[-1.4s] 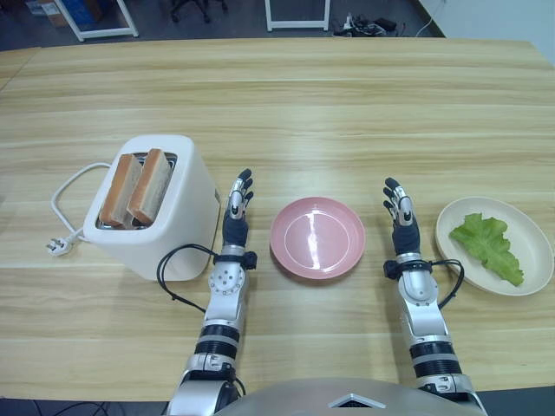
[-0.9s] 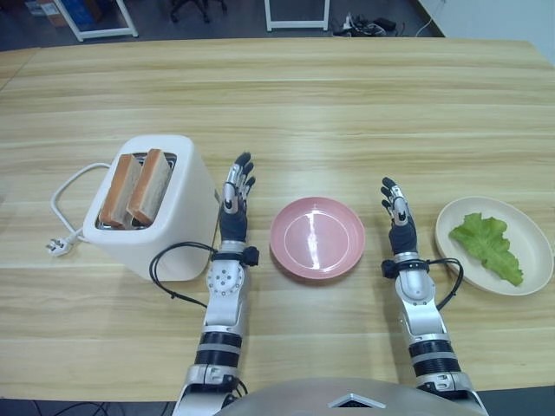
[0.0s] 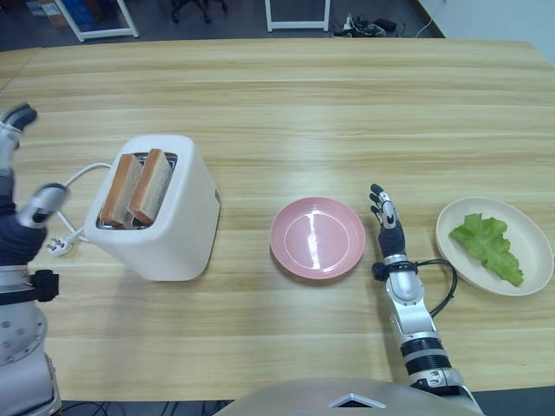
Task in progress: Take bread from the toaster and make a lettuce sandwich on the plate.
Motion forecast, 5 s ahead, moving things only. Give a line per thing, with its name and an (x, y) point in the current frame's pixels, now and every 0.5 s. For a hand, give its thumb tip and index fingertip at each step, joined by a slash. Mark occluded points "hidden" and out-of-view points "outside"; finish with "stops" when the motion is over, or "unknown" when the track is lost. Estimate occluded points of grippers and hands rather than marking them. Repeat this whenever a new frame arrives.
white bread slice: (122, 192) (122, 193) (121, 193) (116, 187) (75, 115) (224, 145) (333, 220) (325, 234) (320, 236) stops
left robot hand: (61, 187)/(29, 108) (82, 196)/(56, 139) (103, 205)/(83, 170) (112, 204)/(95, 188) (37, 133)/(30, 114) (187, 145)/(183, 128) (316, 203)/(311, 190) (314, 225)/(305, 201) (325, 229)/(307, 158) (283, 218)/(281, 179) (273, 215)/(274, 177)
right robot hand: (388, 205)/(375, 185) (388, 205)/(375, 185) (388, 205)/(375, 185) (388, 205)/(375, 185) (387, 206)/(374, 187) (401, 200)/(387, 182) (409, 197)/(394, 180) (408, 198)/(394, 180) (410, 197)/(394, 176) (531, 177)/(553, 139) (462, 264)/(497, 224)

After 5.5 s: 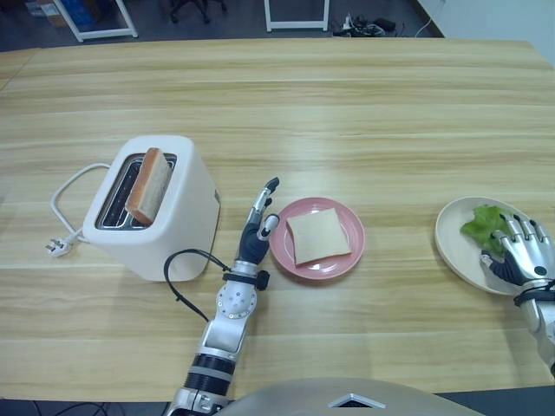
white bread slice: (319, 237) (319, 237) (319, 237) (314, 239) (307, 242) stops
green lettuce leaf: (494, 236) (439, 228) (383, 220) (332, 225) (323, 227) (316, 184) (310, 193) (305, 219) (305, 227) (306, 231) (306, 231)
pink plate: (317, 238) (317, 238) (317, 238) (313, 240) (307, 244) stops
left robot hand: (276, 218)/(277, 179) (276, 217)/(277, 180) (276, 217)/(277, 181) (277, 217)/(278, 182) (278, 217)/(280, 184) (279, 217)/(281, 184) (269, 214)/(267, 180) (256, 209)/(251, 175) (255, 209)/(249, 168) (258, 210)/(252, 161) (80, 222)/(87, 88)
right robot hand: (483, 255)/(495, 233) (432, 241)/(439, 220) (380, 227)/(383, 206) (327, 234)/(325, 213) (316, 236)/(315, 216) (319, 180)/(319, 160) (315, 193)/(313, 174) (309, 225)/(305, 207) (325, 226)/(316, 191) (347, 219)/(332, 163) (432, 177)/(398, 143)

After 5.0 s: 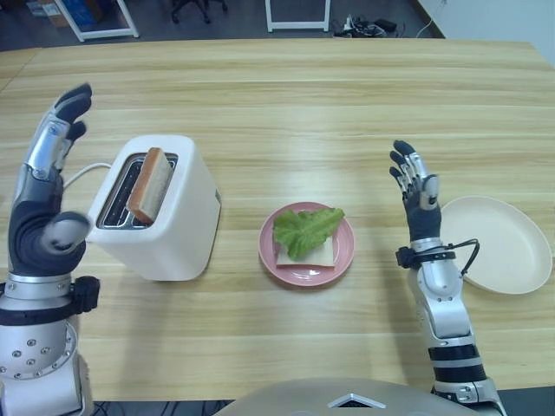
white bread slice: (151, 188) (151, 184) (149, 181) (146, 178) (139, 168) (130, 130) (229, 116) (318, 204) (310, 216) (307, 224) (308, 227)
left robot hand: (80, 222)/(87, 88) (173, 225)/(124, 182) (162, 214)/(122, 180) (152, 203)/(119, 178) (137, 188)/(110, 170) (112, 147)/(82, 128) (187, 114)/(165, 98) (296, 182)/(286, 172) (291, 193)/(281, 186) (290, 202)/(281, 193) (291, 207)/(283, 196)
right robot hand: (432, 177)/(398, 143) (468, 169)/(425, 143) (461, 172)/(421, 147) (454, 174)/(418, 151) (448, 176)/(414, 154) (446, 178)/(413, 155) (452, 174)/(420, 153) (450, 176)/(421, 158) (442, 179)/(416, 161) (413, 193)/(398, 162) (355, 242)/(354, 189)

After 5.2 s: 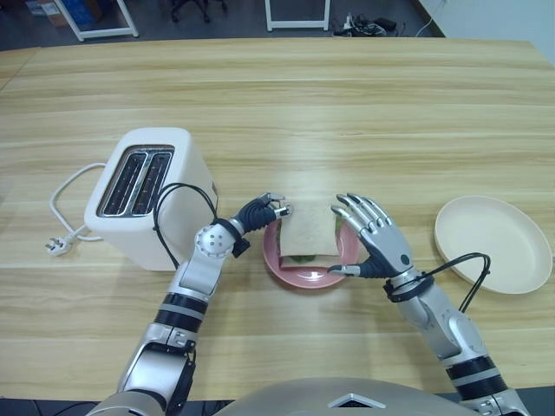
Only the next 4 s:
white bread slice: (309, 244) (311, 248) (313, 251) (313, 251) (319, 253) (319, 247) (320, 218) (317, 199) (317, 199)
white bread slice: (309, 228) (309, 233) (310, 237) (310, 237) (317, 238) (318, 233) (318, 207) (313, 189) (313, 189)
green lettuce leaf: (309, 234) (310, 237) (312, 239) (312, 239) (317, 241) (317, 236) (317, 210) (311, 192) (311, 192)
pink plate: (311, 246) (313, 249) (315, 252) (315, 252) (319, 254) (319, 248) (320, 220) (316, 203) (316, 203)
left robot hand: (291, 209)/(284, 198) (292, 216)/(284, 204) (292, 224)/(285, 210) (293, 177)/(265, 122) (254, 219)/(252, 184) (261, 322)/(267, 308) (291, 272)/(294, 256) (261, 211)/(270, 183) (202, 140)/(228, 102)
right robot hand: (329, 270)/(332, 208) (313, 285)/(311, 227) (297, 300)/(290, 246) (297, 296)/(289, 246) (399, 283)/(389, 193) (390, 336)/(379, 319) (330, 286)/(324, 272) (394, 222)/(379, 202) (490, 158)/(457, 131)

